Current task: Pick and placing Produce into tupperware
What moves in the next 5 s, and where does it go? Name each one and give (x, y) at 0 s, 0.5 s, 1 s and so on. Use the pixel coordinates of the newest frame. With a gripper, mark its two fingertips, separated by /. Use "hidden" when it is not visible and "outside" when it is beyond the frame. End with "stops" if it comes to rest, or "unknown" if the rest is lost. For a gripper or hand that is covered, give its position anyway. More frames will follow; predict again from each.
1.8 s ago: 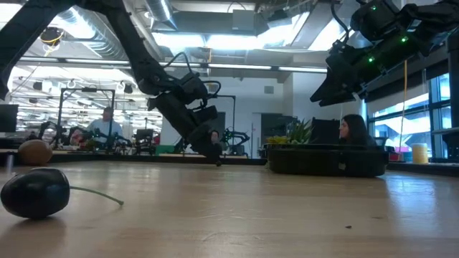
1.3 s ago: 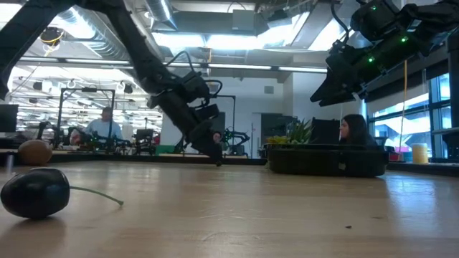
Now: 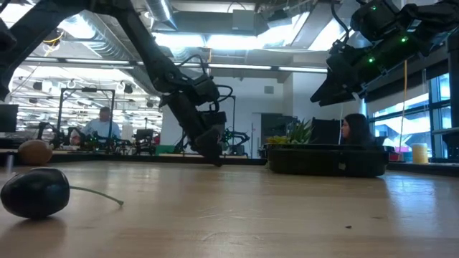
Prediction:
small dark berry: (219, 163) (219, 163) (219, 163) (219, 163) (236, 149) (257, 132) (278, 114) (278, 114) hidden hidden hidden
robot's left gripper: (217, 164)/(220, 166) (220, 165)/(221, 166) (220, 166)/(221, 167) (220, 166)/(221, 167) (229, 149)/(229, 149) (271, 118)/(272, 116) (277, 113)/(278, 112) (278, 112)/(279, 110) (280, 114)/(282, 112) (242, 121)/(242, 120) (157, 121)/(156, 121)

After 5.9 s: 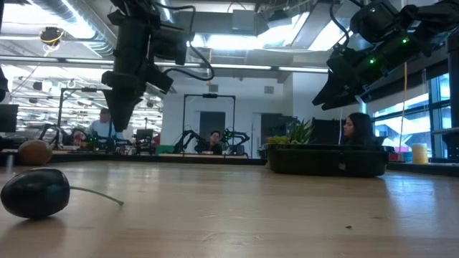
brown kiwi: (35, 153) (35, 153) (35, 153) (35, 153) (35, 153) (37, 153) (38, 153) (40, 153) (44, 153) (49, 152) (175, 117)
robot's left gripper: (123, 128)/(119, 131) (81, 115)/(77, 120) (69, 114)/(66, 119) (44, 132)/(34, 137) (43, 142)/(39, 152) (29, 148)/(19, 158) (27, 154)/(19, 165) (37, 155)/(29, 165) (38, 158)/(32, 165) (39, 161)/(39, 159) (191, 139)/(194, 124)
robot's right gripper: (313, 104)/(322, 109) (313, 104)/(322, 108) (308, 96)/(317, 101) (306, 92)/(315, 98) stops

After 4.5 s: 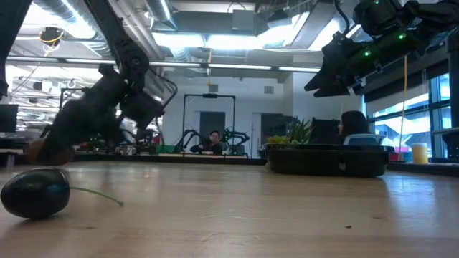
brown kiwi: (49, 152) (175, 117) (269, 97) (289, 123) (289, 129) (290, 133) hidden hidden hidden hidden hidden
robot's left gripper: (39, 161)/(39, 159) (191, 139)/(194, 124) (284, 88)/(290, 78) (295, 135)/(303, 128) (294, 137)/(302, 130) (296, 135)/(304, 127) (296, 116)/(303, 104) (206, 91)/(200, 74) (134, 101)/(131, 69) (124, 85)/(132, 36) (85, 129)/(98, 107)
robot's right gripper: (305, 90)/(314, 96) (305, 90)/(313, 96) (305, 90)/(314, 96) (306, 93)/(315, 99) (308, 97)/(317, 101) (308, 96)/(317, 101) (309, 98)/(317, 102) (310, 100)/(319, 104) (312, 102)/(320, 107) (312, 102)/(320, 107) (315, 107)/(324, 111)

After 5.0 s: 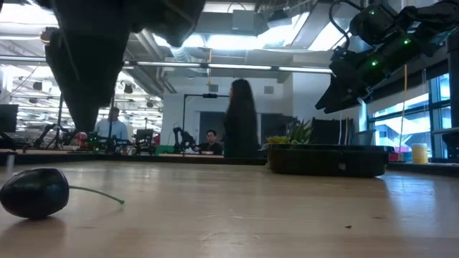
dark cherry with green stem: (35, 193) (35, 193) (35, 193) (35, 193) (34, 192) (33, 190) (33, 188) (32, 187) (83, 179) (217, 143) (309, 90)
robot's left gripper: (85, 129)/(98, 107) (56, 177)/(54, 176) (44, 189)/(33, 193) (66, 190)/(74, 194) (59, 194)/(62, 200) (46, 196)/(50, 206) (44, 195)/(47, 204) (43, 197)/(44, 202) (69, 192)/(68, 193) (217, 151)/(223, 146) (318, 83)/(323, 78)

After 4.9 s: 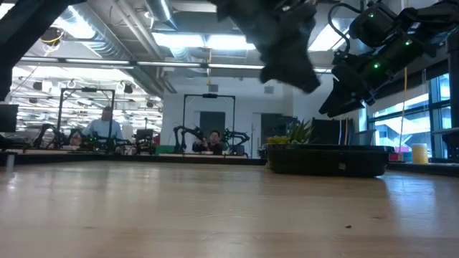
dark cherry with green stem: (310, 84) (305, 116) hidden hidden hidden hidden hidden hidden hidden hidden hidden
robot's left gripper: (309, 91)/(313, 86) (305, 118)/(310, 115) (301, 121)/(309, 117) (257, 121)/(261, 118) (184, 117)/(180, 114) (80, 142)/(59, 134) (89, 142)/(68, 136) (96, 145)/(56, 134) (87, 140)/outside (63, 130)/outside (51, 167)/outside

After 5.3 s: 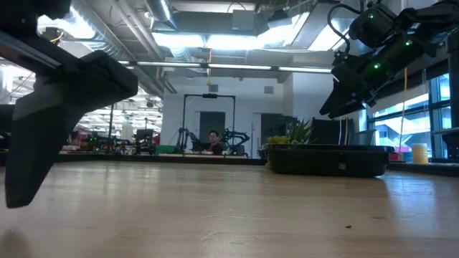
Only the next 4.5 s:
red strawberry with green leaves: hidden (0, 188) (0, 188) (0, 188) (1, 188) (10, 188) (38, 181) (132, 140) (245, 98) (299, 106)
robot's left gripper: (28, 199)/outside (63, 195)/outside (47, 197)/outside (42, 209)/outside (34, 212)/outside (34, 212)/outside (48, 209)/outside (136, 151)/(115, 152) (254, 116)/(256, 115) (310, 91)/(314, 88)

